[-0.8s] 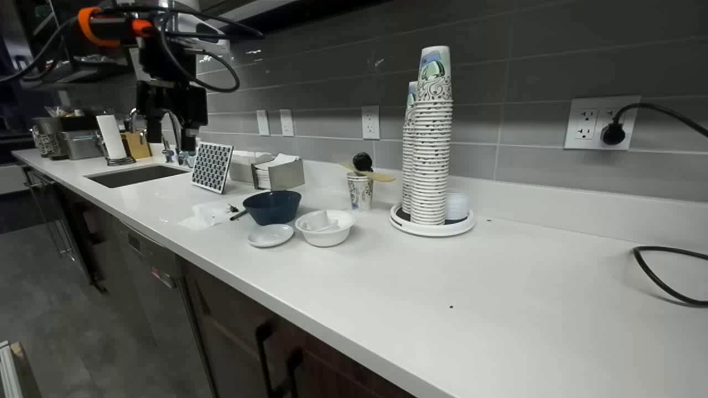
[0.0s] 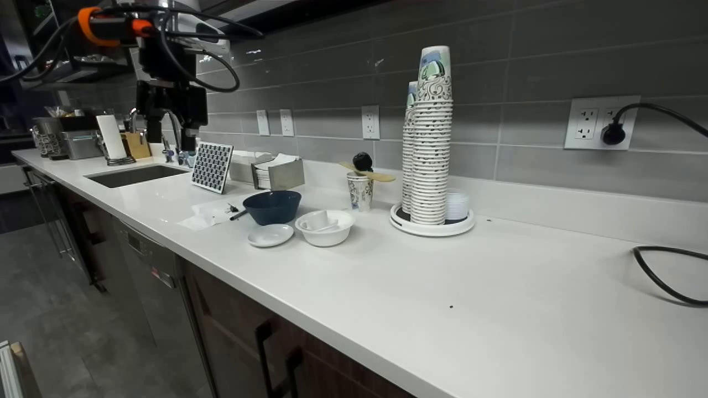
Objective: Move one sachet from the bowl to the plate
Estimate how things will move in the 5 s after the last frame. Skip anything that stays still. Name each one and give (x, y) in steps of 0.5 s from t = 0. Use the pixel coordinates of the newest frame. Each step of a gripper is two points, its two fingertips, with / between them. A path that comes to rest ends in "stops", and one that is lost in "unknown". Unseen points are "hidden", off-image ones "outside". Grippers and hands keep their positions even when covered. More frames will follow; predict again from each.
gripper: (188, 150)/(158, 143) (188, 150)/(158, 143) (188, 150)/(158, 143) (188, 150)/(158, 143) (217, 143)/(192, 138) (281, 123)/(257, 123) (289, 119)/(263, 120) (273, 139)/(249, 137) (244, 167)/(223, 165) (241, 172)/(221, 172) (249, 187)/(227, 185)

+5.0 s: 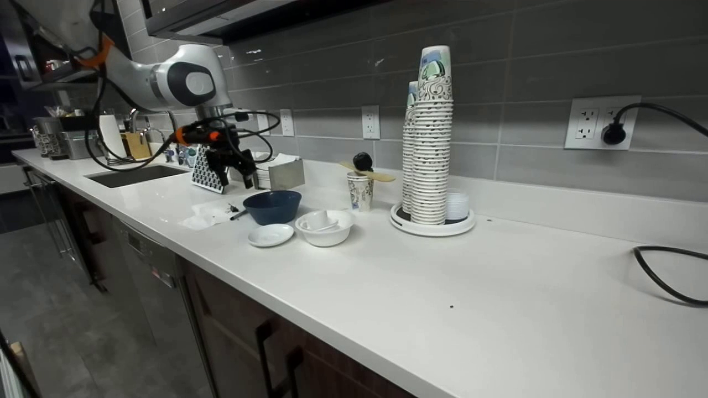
brown sachet: hidden hidden hidden hidden hidden hidden hidden (265, 200) (272, 183) (268, 195) (262, 212)
gripper: (249, 187)/(227, 185) (276, 192)/(253, 190) (280, 195)/(257, 192) (283, 211)/(259, 207) (286, 213)/(263, 210) (279, 219)/(267, 217) (273, 217)/(271, 217) (272, 206)/(270, 205) (279, 187)/(277, 186) (274, 192)/(273, 191) (263, 209)/(262, 209)

